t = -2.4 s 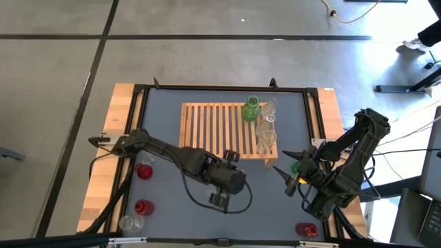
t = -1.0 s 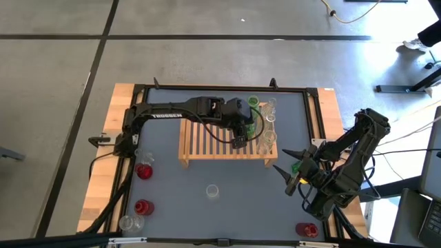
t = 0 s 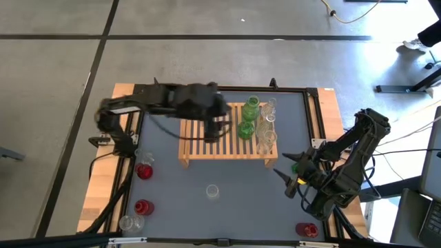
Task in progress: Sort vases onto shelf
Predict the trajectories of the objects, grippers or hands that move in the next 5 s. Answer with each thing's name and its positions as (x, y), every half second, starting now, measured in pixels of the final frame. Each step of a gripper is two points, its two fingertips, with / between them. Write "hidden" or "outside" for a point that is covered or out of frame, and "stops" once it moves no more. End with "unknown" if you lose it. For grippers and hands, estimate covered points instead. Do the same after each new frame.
faceted green vase: (298, 169) hidden hidden hidden hidden hidden hidden (284, 183) (272, 188) (261, 192) (252, 195)
robot's left gripper: (231, 111)/(231, 124) (208, 126)/(208, 138) (191, 126)/(191, 137) (192, 129)/(192, 140) stops
robot's right gripper: (274, 169)/(282, 155) (272, 170)/(280, 157) (282, 165)/(292, 156) (296, 165)/(309, 159) (299, 163)/(312, 158) (300, 162)/(308, 158) (297, 167)/(303, 164) (288, 178)/(293, 174) (278, 184)/(283, 180) (264, 192)/(269, 187) (255, 191)/(260, 186)

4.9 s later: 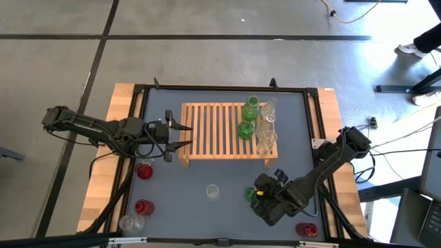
faceted green vase: (252, 195) (251, 195) (251, 195) (250, 195) (250, 196) (249, 197) (245, 196) (240, 187) (236, 166) (240, 153) (243, 148)
robot's left gripper: (193, 130)/(193, 141) (193, 130)/(193, 141) (193, 129)/(193, 141) (193, 133)/(192, 144) (193, 141)/(191, 153) stops
robot's right gripper: (256, 191)/(260, 186) (251, 191)/(258, 182) (260, 198)/(268, 186) (251, 208)/(258, 197) (242, 197)/(251, 187) (246, 194)/(249, 191) (244, 193)/(246, 190) (238, 184)/(241, 180) (233, 163)/(236, 159) (236, 149)/(240, 146) (238, 145)/(242, 142)

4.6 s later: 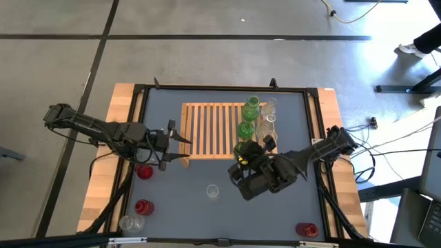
robot's right gripper: (237, 148)/(240, 145) (238, 145)/(242, 142) (239, 144)/(243, 141) (239, 145)/(243, 142) (239, 145)/(243, 141) (239, 145)/(243, 141) (239, 144)/(243, 141) (239, 143)/(243, 140) (237, 145)/(245, 139) stops

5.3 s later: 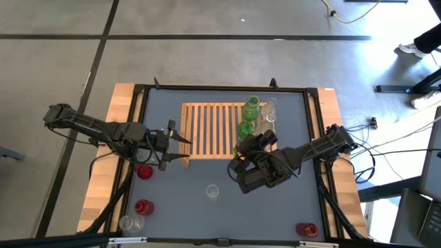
robot's left gripper: (192, 144)/(190, 155) (192, 144)/(190, 155) (192, 144)/(190, 155) (192, 144)/(190, 155) (192, 144)/(190, 155) (192, 144)/(190, 155) (192, 144)/(190, 155) (195, 167)/(191, 177) (201, 179)/(198, 189) (201, 184)/(197, 194) (199, 190)/(193, 201)
robot's right gripper: (237, 144)/(248, 135) (236, 145)/(247, 134) (237, 172)/(246, 159) (227, 182)/(235, 169) (230, 169)/(237, 157) (234, 163)/(242, 152) (232, 183)/(239, 170) (230, 207)/(235, 193) (228, 203)/(234, 190) stops

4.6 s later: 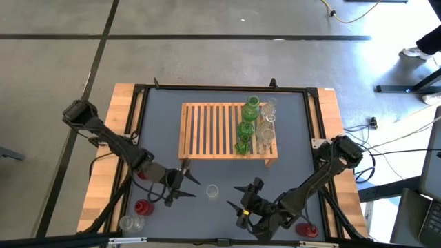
clear glass vase: (212, 192) (212, 192) (212, 192) (213, 192) (214, 192) (214, 192) (214, 192) (214, 194) (206, 198) (198, 202) (193, 196)
robot's left gripper: (201, 186)/(196, 196) (199, 190)/(193, 202) (200, 188)/(194, 205) (213, 188)/(212, 205) (210, 184)/(209, 201) (215, 186)/(215, 202) (217, 189)/(216, 197) (216, 190)/(215, 199) (205, 193)/(203, 203) (198, 195)/(196, 205) (197, 193)/(194, 203)
robot's right gripper: (228, 201)/(234, 188) (228, 201)/(234, 188) (228, 203)/(234, 190) (228, 204)/(234, 191) (228, 203)/(233, 189) (227, 205)/(232, 192) (227, 206)/(232, 193) (227, 207)/(231, 194) (220, 215)/(223, 199) (218, 224)/(221, 207) (232, 238)/(236, 220)

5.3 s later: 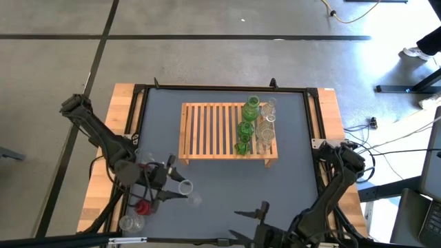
clear glass vase: (190, 193) (191, 165) (194, 136) (205, 118) (223, 113) (231, 110) stops
robot's left gripper: (191, 185)/(188, 196) (191, 159)/(189, 169) (195, 126)/(195, 134) (203, 112)/(205, 120) (230, 107)/(231, 115) (233, 101)/(234, 108) (232, 100)/(234, 109) (231, 96)/(234, 109) (233, 92)/(235, 106) (219, 105)/(219, 120) (203, 139)/(200, 155)
robot's right gripper: (230, 229)/(235, 212) (234, 223)/(239, 207) (250, 192)/(259, 178) (254, 186)/(263, 172) (256, 184)/(265, 171) (258, 187)/(266, 174) (258, 187)/(266, 174) (257, 186)/(266, 174) (257, 186)/(266, 174) (258, 187)/(267, 175) (259, 192)/(267, 180)

